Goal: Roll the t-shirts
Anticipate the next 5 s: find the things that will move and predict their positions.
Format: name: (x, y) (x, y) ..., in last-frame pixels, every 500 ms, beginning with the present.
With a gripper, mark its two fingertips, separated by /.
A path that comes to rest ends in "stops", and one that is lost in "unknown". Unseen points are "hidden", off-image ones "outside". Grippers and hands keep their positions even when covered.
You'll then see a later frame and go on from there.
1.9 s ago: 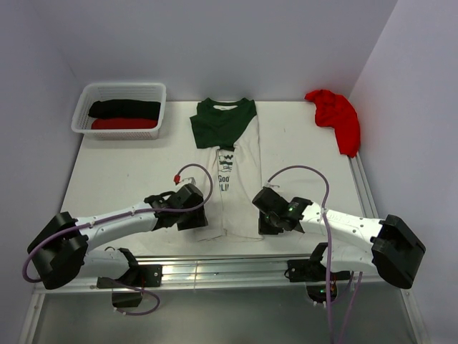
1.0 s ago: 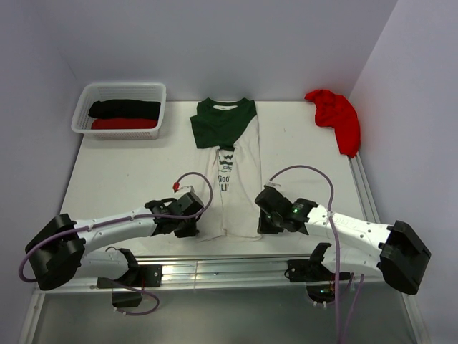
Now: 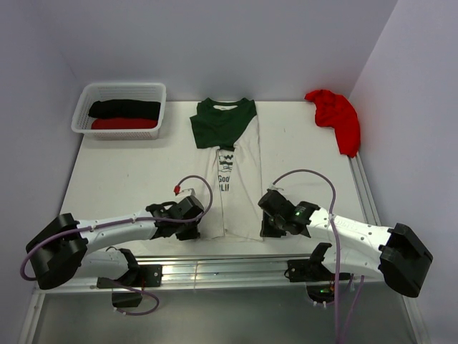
white and green t-shirt: (228, 169) (228, 171) (228, 172) (229, 171) (229, 169) (228, 162) (228, 158) stops
robot's left gripper: (198, 235)/(198, 235) (195, 236)/(195, 236) (193, 241)/(198, 239) (197, 242)/(197, 242) (203, 232)/(203, 232) (200, 212)/(200, 212) (198, 191)/(198, 191) (198, 183)/(198, 183) (197, 176)/(202, 174) (192, 173)/(202, 168) (185, 207)/(201, 199)
robot's right gripper: (262, 234)/(262, 234) (267, 233)/(267, 233) (268, 236)/(268, 236) (268, 235)/(268, 235) (268, 220)/(268, 220) (269, 204)/(269, 204) (267, 188)/(267, 188) (263, 178)/(263, 178) (263, 176)/(264, 177) (263, 165)/(271, 170) (264, 196)/(275, 203)

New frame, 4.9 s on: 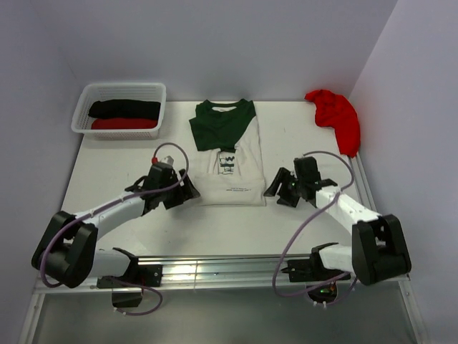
robot's left gripper: (183, 201)/(199, 194) (192, 203)/(206, 195) (193, 203)/(208, 197) (195, 201)/(202, 198) (199, 206)/(199, 206) (197, 208)/(197, 208) (194, 190)/(194, 190) (195, 174)/(195, 174) (195, 167)/(195, 167) (185, 162)/(196, 155) (213, 161)/(220, 158)
robot's right gripper: (265, 194)/(277, 201) (259, 197)/(269, 203) (259, 199)/(267, 203) (262, 200)/(263, 200) (265, 205)/(265, 205) (264, 200)/(264, 200) (264, 184)/(264, 184) (262, 171)/(262, 171) (260, 163)/(260, 163) (262, 153)/(270, 157) (241, 160)/(241, 160)

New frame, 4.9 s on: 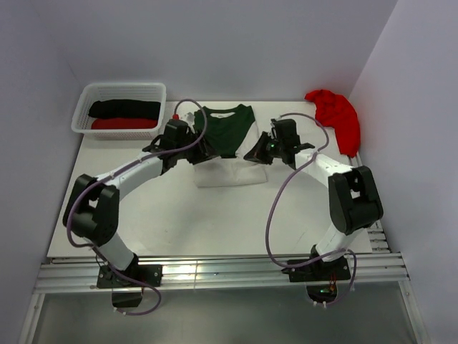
white and green t-shirt: (227, 148) (227, 148) (227, 148) (227, 148) (227, 148) (227, 148) (227, 148) (227, 148) (227, 148) (228, 150) (226, 171)
robot's left gripper: (211, 157)/(218, 154) (215, 171)/(220, 167) (204, 169)/(210, 165) (191, 168)/(205, 164) (183, 192)/(199, 189) (183, 190)/(198, 188) (186, 185)/(200, 184) (187, 187)/(200, 186) (191, 183)/(202, 183) (198, 187)/(198, 187) (203, 206)/(203, 206)
robot's right gripper: (245, 157)/(245, 157) (232, 164)/(232, 164) (255, 157)/(255, 157) (257, 153)/(260, 154) (254, 176)/(271, 178) (256, 185)/(269, 187) (258, 178)/(268, 181) (261, 177)/(264, 178) (262, 176)/(262, 176) (262, 179)/(262, 179) (257, 207)/(257, 207)

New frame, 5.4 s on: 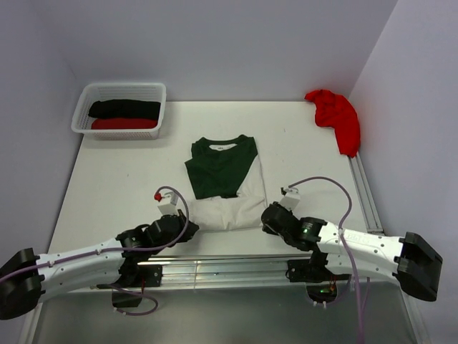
white and green t-shirt: (226, 184) (226, 188) (226, 182) (226, 177) stops
robot's left gripper: (198, 226)/(198, 226) (195, 226)/(195, 226) (188, 204)/(188, 204) (186, 191)/(186, 191) (188, 181)/(188, 181) (190, 182)/(190, 182) (177, 171)/(187, 167) (184, 202)/(195, 200) (185, 202)/(196, 201) (187, 201)/(197, 200) (189, 200)/(199, 199)
robot's right gripper: (264, 220)/(264, 220) (263, 218)/(263, 218) (265, 200)/(265, 200) (265, 189)/(265, 189) (264, 178)/(264, 178) (262, 177)/(262, 177) (266, 165)/(280, 168) (262, 196)/(277, 198) (257, 203)/(271, 205) (256, 198)/(269, 199) (254, 195)/(266, 196)

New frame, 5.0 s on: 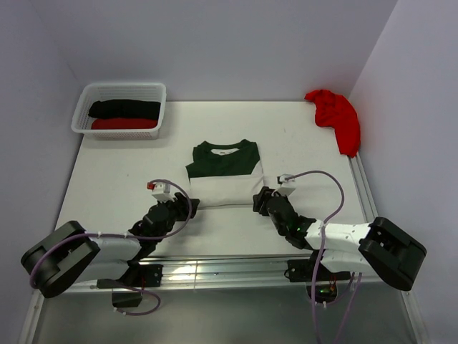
white and green t-shirt: (226, 175) (226, 175) (226, 175) (226, 176) (225, 179) (228, 188) (230, 189) (230, 184) (230, 179) (226, 183) (225, 196)
robot's left gripper: (189, 200)/(199, 199) (191, 198)/(200, 198) (193, 201)/(201, 200) (198, 206)/(198, 205) (197, 212)/(197, 212) (196, 221)/(196, 221) (191, 210)/(191, 210) (191, 192)/(191, 192) (192, 172)/(192, 172) (197, 169)/(197, 169) (212, 168)/(212, 168)
robot's right gripper: (254, 195)/(266, 196) (256, 197)/(267, 199) (258, 199)/(264, 200) (261, 199)/(261, 199) (259, 201)/(259, 201) (262, 216)/(262, 216) (263, 210)/(263, 210) (265, 194)/(265, 194) (264, 176)/(264, 176) (262, 183)/(262, 183) (243, 218)/(246, 218)

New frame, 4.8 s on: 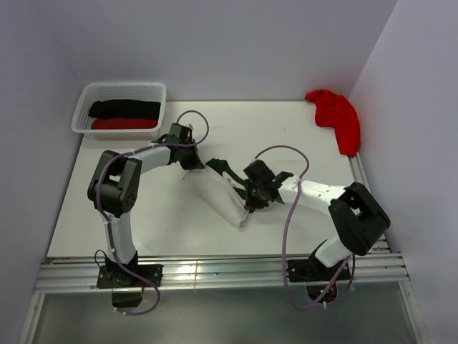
white and green t-shirt: (222, 191) (227, 199) (228, 200) (228, 200) (228, 200) (228, 200) (228, 200) (228, 200) (229, 201) (231, 201) (233, 200)
robot's left gripper: (203, 167)/(203, 167) (210, 166)/(216, 164) (189, 146)/(207, 140) (180, 194)/(197, 184) (190, 187)/(203, 175) (197, 185)/(203, 178) (202, 180)/(203, 178) (201, 180)/(203, 178) (202, 181)/(204, 179) (201, 184)/(206, 179) (192, 174)/(205, 164)
robot's right gripper: (247, 208)/(247, 208) (245, 218)/(254, 219) (240, 206)/(263, 204) (230, 200)/(252, 194) (221, 203)/(242, 194) (207, 204)/(228, 191) (205, 210)/(225, 196) (207, 206)/(225, 193) (213, 202)/(227, 192) (221, 201)/(223, 200) (222, 204)/(225, 202)

